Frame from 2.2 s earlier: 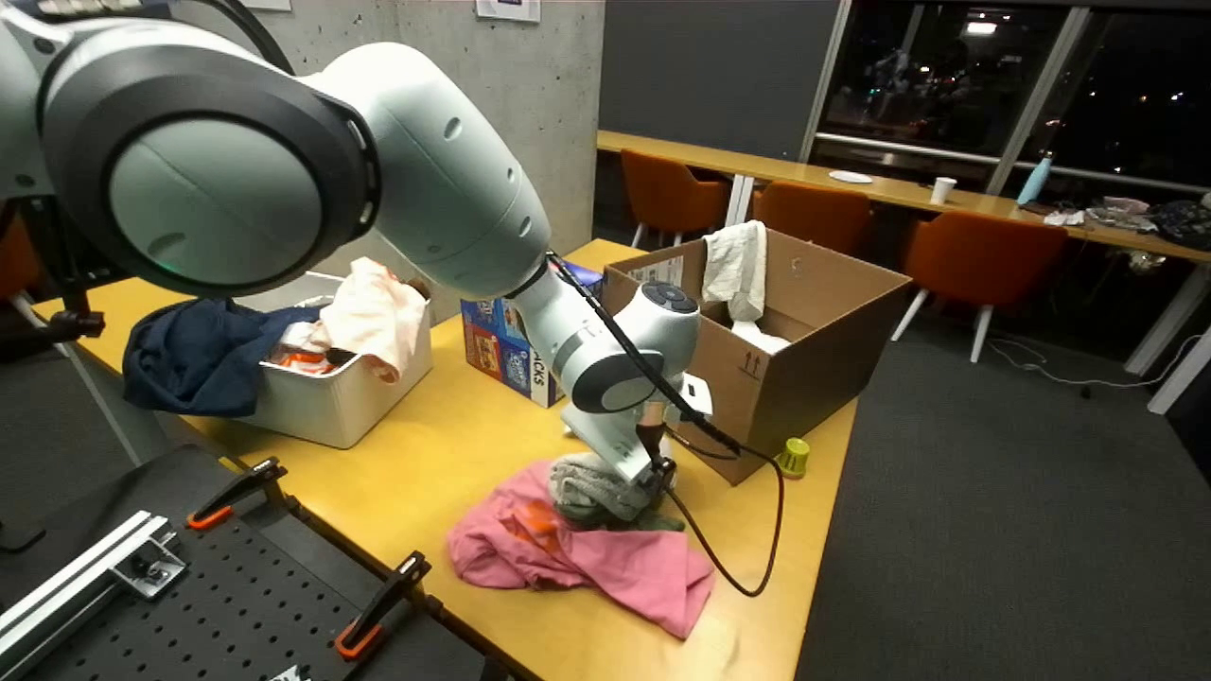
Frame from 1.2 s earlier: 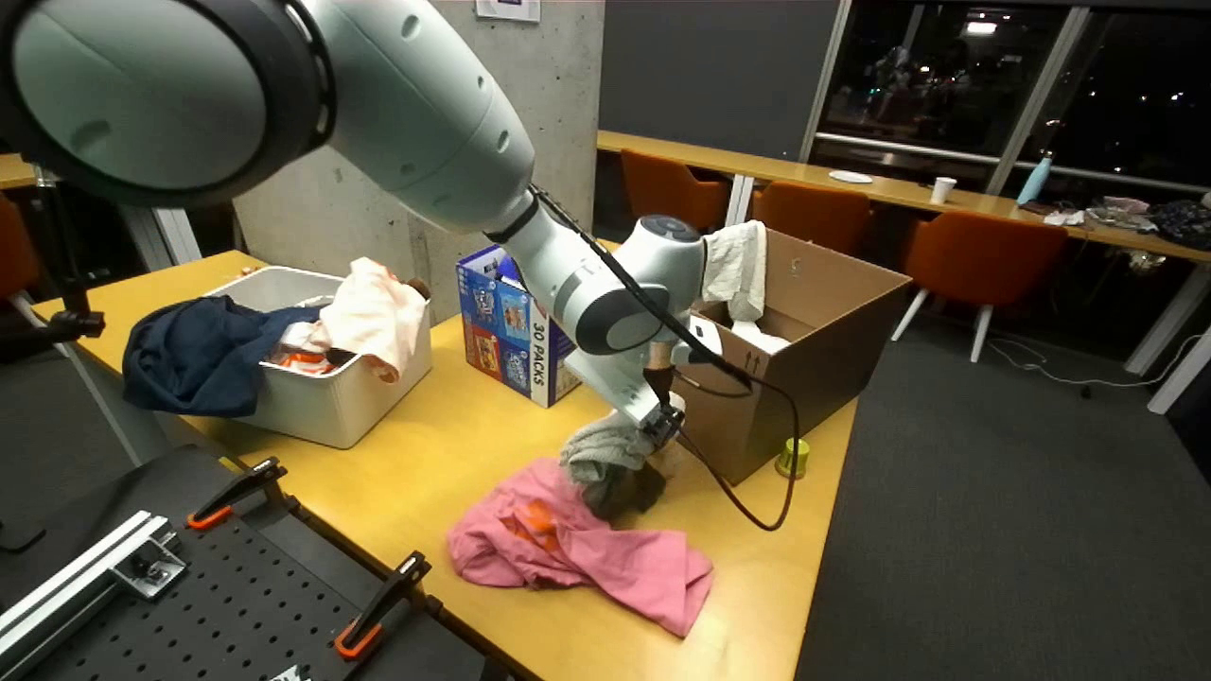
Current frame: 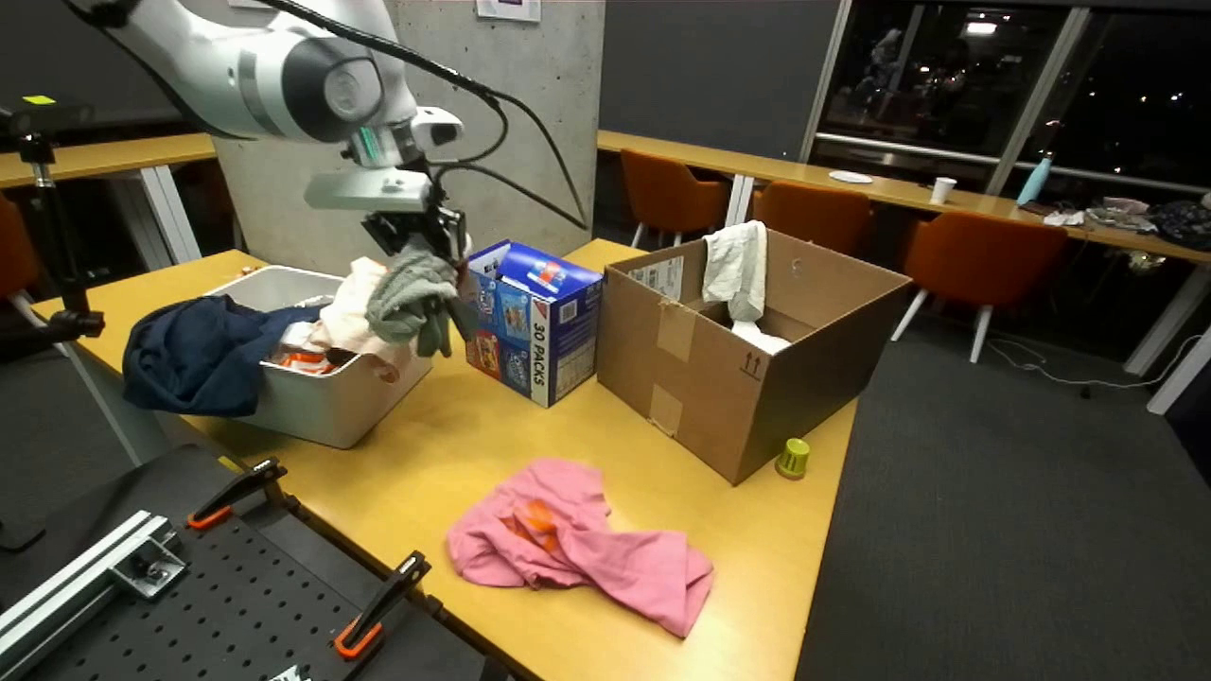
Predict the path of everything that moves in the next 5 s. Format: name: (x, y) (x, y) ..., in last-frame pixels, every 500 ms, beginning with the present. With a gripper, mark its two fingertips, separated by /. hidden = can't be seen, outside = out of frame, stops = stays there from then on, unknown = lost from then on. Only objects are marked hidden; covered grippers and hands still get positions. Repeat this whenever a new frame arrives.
grey-green cloth: (418, 299) (333, 263) (314, 275) (311, 300) (308, 325) stops
gripper: (442, 274)/(424, 274) (334, 227)/(314, 228) (359, 271)/(341, 271) (323, 305)/(305, 303) (335, 290)/(290, 286) (374, 246)/(315, 245) (431, 253)/(366, 248) (459, 333)/(394, 315) (494, 424)/(438, 391) (524, 480)/(485, 437) (543, 539)/(514, 488)

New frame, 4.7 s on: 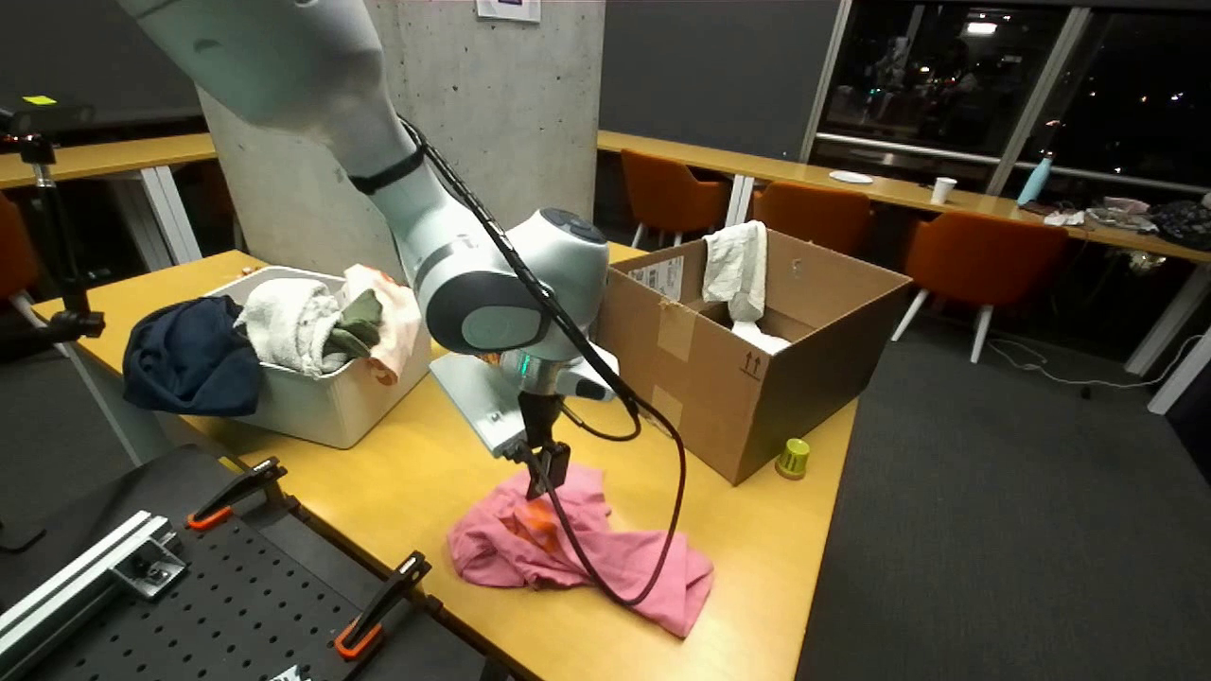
pink cloth with orange print: (577, 545) (577, 545) (577, 547) (576, 536) (569, 511) (547, 461) (508, 400) (459, 348) (465, 305) (514, 270) (534, 261)
gripper: (532, 496)/(496, 451) (554, 553)/(526, 500) (576, 555)/(551, 507) (572, 550)/(562, 531) (567, 489)/(566, 487) (558, 415)/(557, 413) (550, 332)/(548, 330) (452, 295)/(450, 294) (477, 236)/(474, 235) (526, 203)/(523, 203) (532, 200)/(529, 200)

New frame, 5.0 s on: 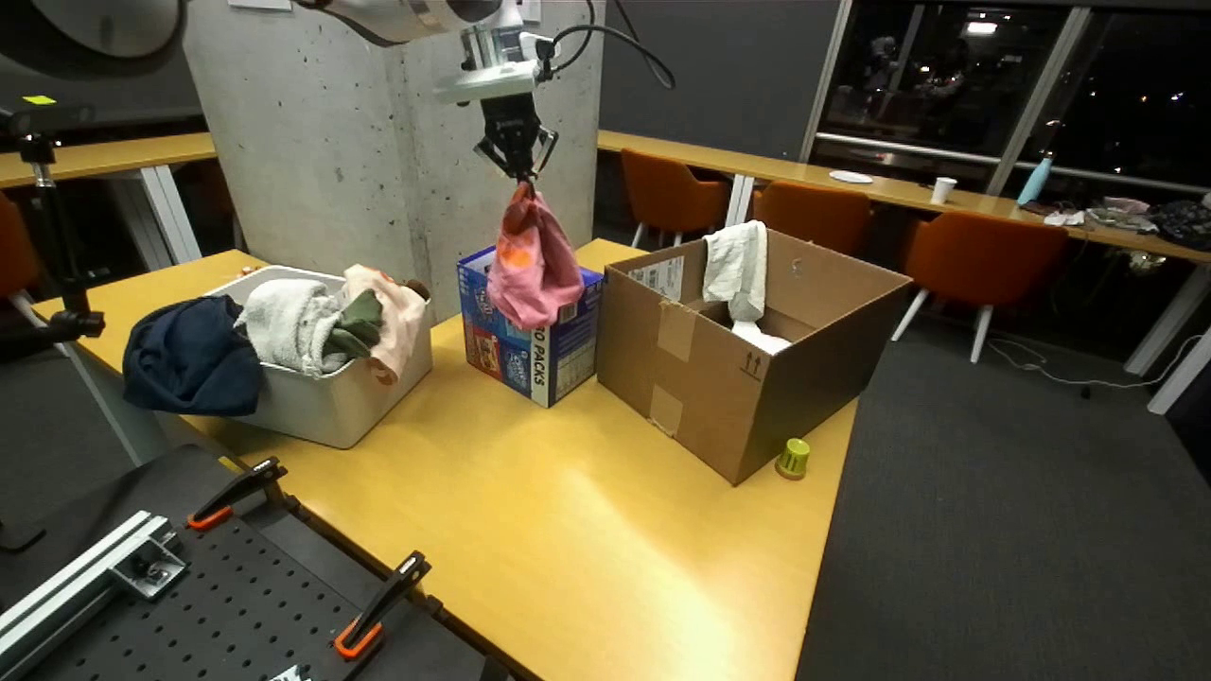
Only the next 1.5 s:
pink cloth with orange print: (534, 261) (528, 295) stops
gripper: (532, 200)/(529, 200) (534, 251)/(531, 251) (545, 249)/(532, 251) (551, 188)/(512, 196)

